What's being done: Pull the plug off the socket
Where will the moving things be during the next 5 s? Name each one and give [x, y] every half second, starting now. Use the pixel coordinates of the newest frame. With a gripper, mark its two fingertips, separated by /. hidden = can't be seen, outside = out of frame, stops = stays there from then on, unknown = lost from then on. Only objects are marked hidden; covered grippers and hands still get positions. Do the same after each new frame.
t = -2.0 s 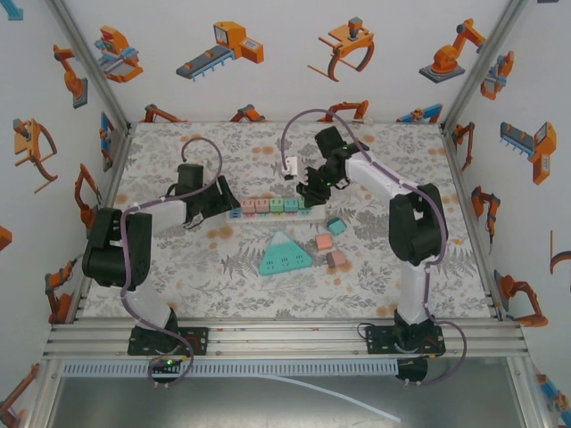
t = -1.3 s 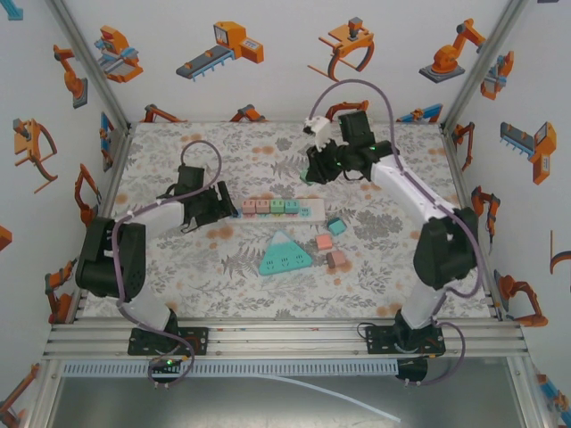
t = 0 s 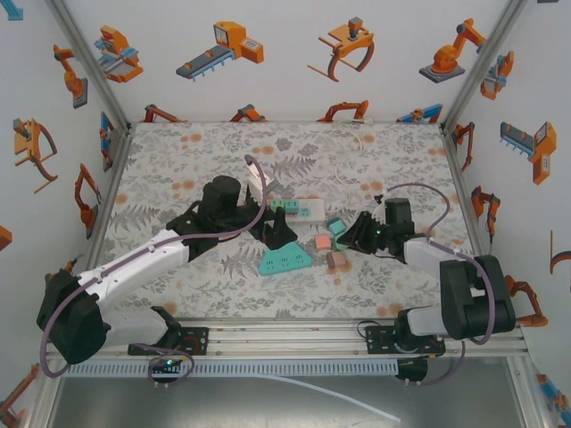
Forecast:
teal cube plug: [291, 206] [291, 206] [291, 206] [291, 206] hidden hidden hidden hidden hidden hidden [346, 187]
robot's left gripper: [280, 204]/[298, 222] [261, 194]/[285, 210] [228, 185]/[257, 192] [193, 193]/[220, 185] [204, 204]/[222, 197] [217, 202]/[230, 197] [218, 204]/[230, 198] [222, 201]/[235, 197] [224, 198]/[237, 196] [223, 198]/[238, 196] [216, 195]/[237, 192]
robot's right gripper: [344, 228]/[350, 232] [349, 227]/[361, 233] [335, 197]/[352, 195] [291, 204]/[302, 188] [277, 207]/[280, 190] [279, 210]/[280, 200] [279, 209]/[280, 200] [280, 206]/[282, 197] [281, 203]/[283, 195] [281, 191]/[285, 183] [345, 171]/[353, 171]

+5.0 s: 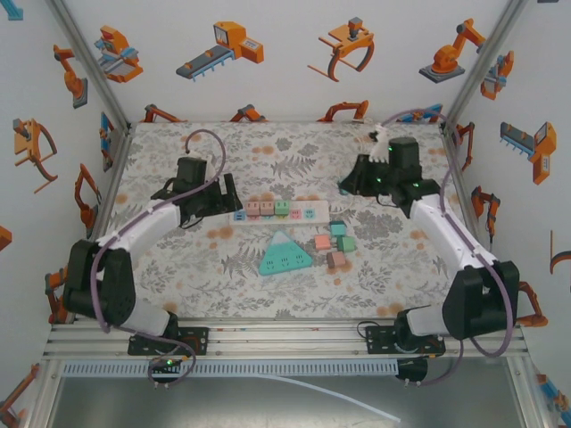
teal cube plug: [346, 187] [351, 210] [355, 229] stops
green cube plug: [282, 208] [282, 208] [282, 208] [282, 208] [282, 208] [282, 208] [282, 208] [282, 208] [283, 207] [286, 200] [303, 188]
robot's left gripper: [216, 196]/[237, 192] [257, 192]/[276, 203] [258, 191]/[278, 204] [233, 184]/[260, 191] [191, 190]/[218, 181] [200, 200]/[222, 189] [216, 203]/[231, 194] [224, 205]/[235, 199] [226, 204]/[237, 199] [226, 202]/[238, 199] [222, 205]/[235, 201]
robot's right gripper: [344, 170]/[352, 171] [362, 209]/[368, 213] [354, 212]/[361, 219] [363, 214]/[377, 223] [334, 180]/[352, 174] [283, 188]/[290, 171] [273, 206]/[275, 193] [271, 207]/[272, 199] [272, 207]/[273, 199] [271, 202]/[273, 194] [272, 187]/[275, 179]

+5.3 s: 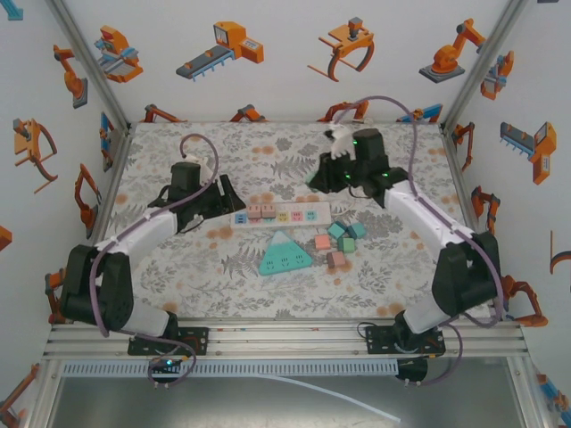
green cube plug: [314, 180] [342, 204] [359, 218] stops
robot's left gripper: [225, 196]/[240, 192] [278, 216]/[291, 226] [289, 221]/[305, 238] [286, 216]/[303, 233] [254, 195]/[278, 207] [194, 186]/[218, 179] [210, 197]/[225, 190] [221, 207]/[234, 201] [225, 209]/[237, 204] stops
robot's right gripper: [310, 169]/[317, 166] [368, 197]/[374, 201] [359, 201]/[365, 205] [362, 202]/[371, 208] [360, 185]/[372, 187] [290, 186]/[298, 173] [261, 207]/[261, 192] [259, 213]/[259, 204] [259, 212]/[259, 204] [258, 212]/[259, 204] [258, 207]/[259, 199]

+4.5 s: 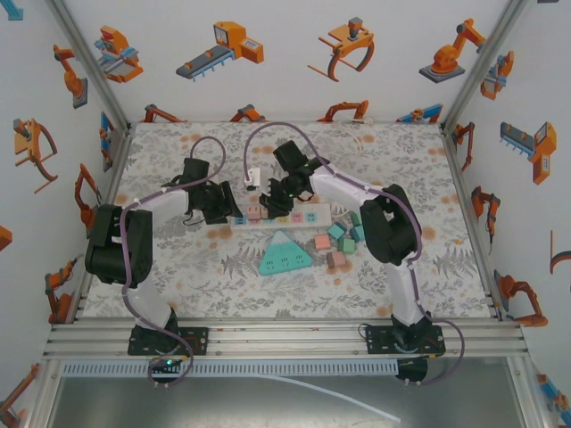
pink cube plug: [268, 211] [268, 205] [296, 196] [333, 216] [368, 246] stops
robot's left gripper: [225, 208]/[238, 204] [225, 207]/[238, 203] [222, 209]/[239, 202] [244, 195]/[261, 196] [278, 209]/[292, 223] [261, 196]/[282, 210] [240, 191]/[268, 200] [201, 189]/[231, 185] [200, 195]/[220, 187] [216, 202]/[229, 195] [223, 210]/[234, 205]
robot's right gripper: [258, 212]/[259, 204] [258, 206]/[259, 198] [271, 182]/[276, 175] [360, 196]/[367, 199] [372, 235]/[377, 240] [364, 232]/[369, 238] [372, 233]/[381, 242] [341, 190]/[354, 188] [269, 207]/[274, 192] [246, 218]/[247, 204] [244, 214]/[244, 206]

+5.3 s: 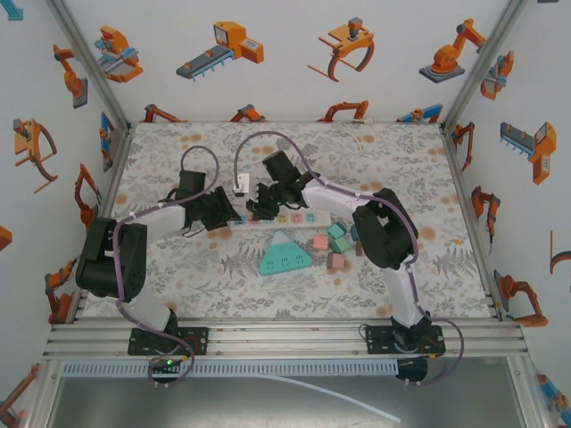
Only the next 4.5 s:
pink cube plug: [254, 213] [254, 212] [252, 207] [276, 205] [340, 215] [343, 235] [347, 256] stops
robot's left gripper: [223, 211]/[235, 206] [224, 211]/[236, 206] [224, 211]/[236, 206] [224, 203]/[243, 198] [272, 204]/[288, 214] [294, 218]/[309, 242] [279, 209]/[299, 232] [259, 202]/[285, 222] [169, 204]/[204, 201] [152, 213]/[183, 208]
robot's right gripper: [243, 214]/[244, 205] [243, 213]/[244, 205] [240, 205]/[241, 196] [254, 186]/[259, 179] [340, 200]/[347, 201] [366, 249]/[373, 252] [346, 240]/[355, 246] [357, 243]/[372, 251] [404, 199]/[431, 211] [388, 203]/[418, 209]

